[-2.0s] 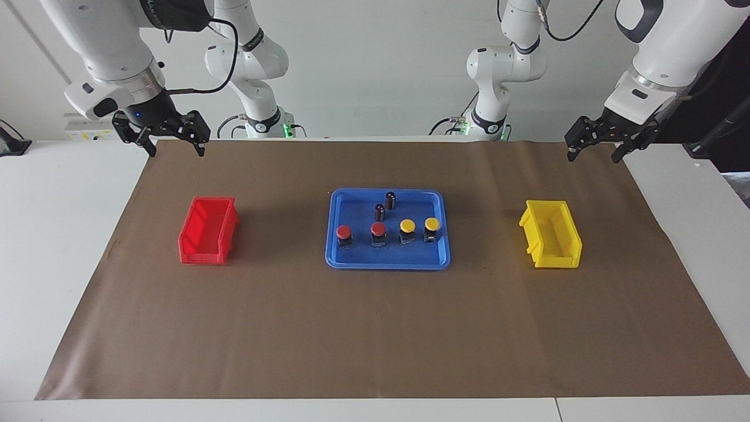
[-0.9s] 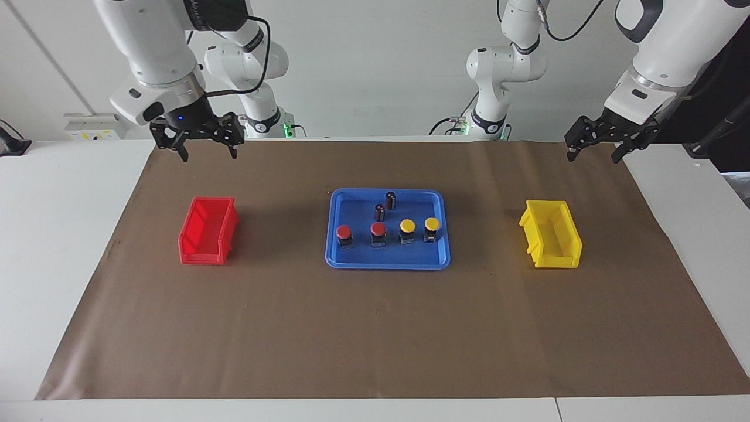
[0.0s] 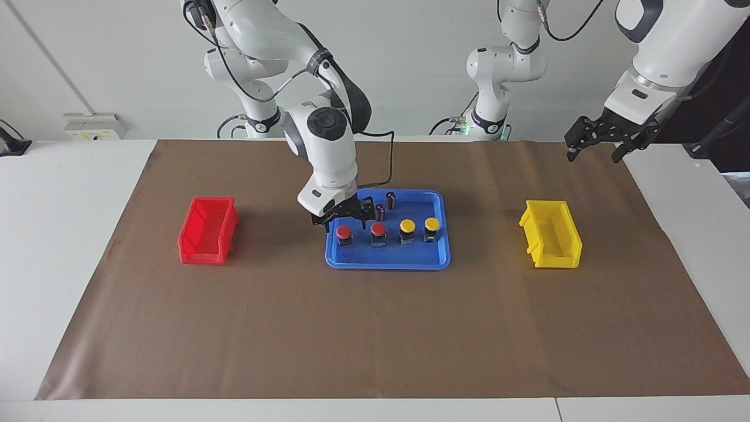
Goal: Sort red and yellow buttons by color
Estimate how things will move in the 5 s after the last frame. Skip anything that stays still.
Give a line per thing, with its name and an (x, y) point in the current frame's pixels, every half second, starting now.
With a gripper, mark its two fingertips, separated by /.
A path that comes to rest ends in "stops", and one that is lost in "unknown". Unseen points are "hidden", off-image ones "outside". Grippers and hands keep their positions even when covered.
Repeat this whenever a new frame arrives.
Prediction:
red push button: (343, 236) (343, 236) (343, 236) (328, 225) (223, 205) (204, 212) (209, 213) stops
yellow push button: (431, 230) (431, 230) (431, 230) (431, 230) (431, 230) (431, 230) (431, 230) (429, 230) (445, 211) (533, 204) (558, 212)
robot's left gripper: (573, 158)/(614, 159) (573, 158)/(614, 159) (573, 158)/(614, 159) (573, 159)/(614, 159) (495, 194)/(529, 190) (428, 218)/(454, 214) (422, 225)/(447, 222) (424, 227)/(438, 225) (434, 207)/(448, 205) (533, 197)/(548, 195) (557, 207)/(570, 205)
robot's right gripper: (329, 231)/(362, 228) (328, 235)/(355, 233) (332, 238)/(352, 237) (319, 227)/(334, 226) (208, 203)/(225, 201) (193, 213)/(209, 210) (199, 215)/(214, 212) (197, 217)/(220, 213) (190, 203)/(227, 195) (315, 196)/(353, 193) (363, 226)/(397, 225)

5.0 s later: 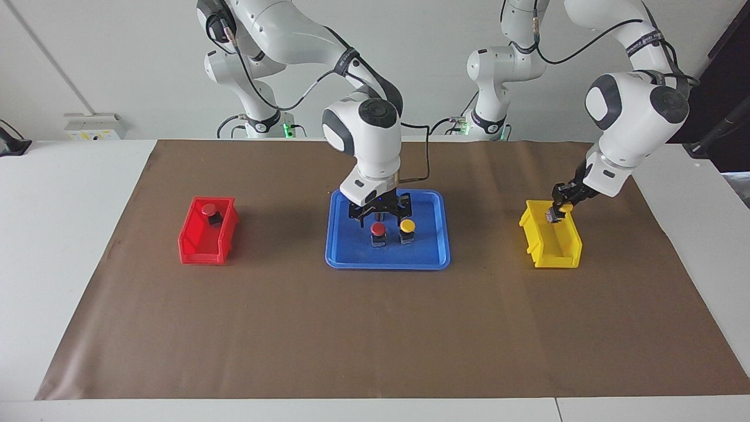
red push button: (377, 234) (377, 234) (377, 234) (346, 229) (262, 220) (221, 225) (200, 229) (204, 233) stops
yellow push button: (559, 212) (550, 217) (544, 216) (544, 216) (544, 216) (544, 216) (544, 216) (544, 216) hidden (544, 216) (544, 216)
yellow push button: (407, 231) (407, 231) (407, 231) (407, 231) (407, 231) (407, 231) (408, 231) (459, 233) (532, 235) (567, 238) (560, 240)
robot's left gripper: (557, 208)/(570, 205) (547, 214)/(560, 211) (540, 217)/(559, 213) (553, 203)/(585, 199) (492, 197)/(528, 193) (396, 224)/(426, 217) (399, 231)/(421, 225) (432, 231)/(445, 227) (555, 229)/(570, 228) (568, 233)/(583, 233) (557, 235)/(571, 235)
robot's right gripper: (363, 226)/(397, 226) (364, 235)/(392, 234) (365, 235)/(389, 234) (358, 230)/(372, 230) (222, 219)/(237, 215) (189, 230)/(204, 226) (191, 231)/(205, 227) (197, 234)/(211, 230) (182, 231)/(215, 222) (168, 192)/(210, 184) (146, 165)/(190, 160)

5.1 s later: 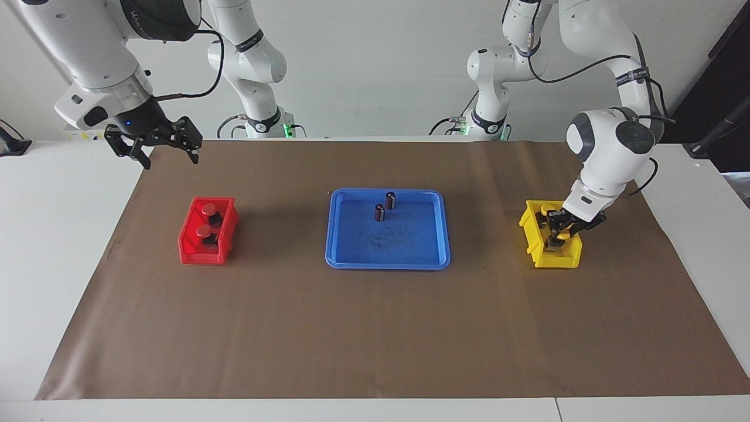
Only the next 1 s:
robot's left gripper: (555, 236)/(569, 236) (550, 237)/(570, 237) (567, 218)/(600, 218)

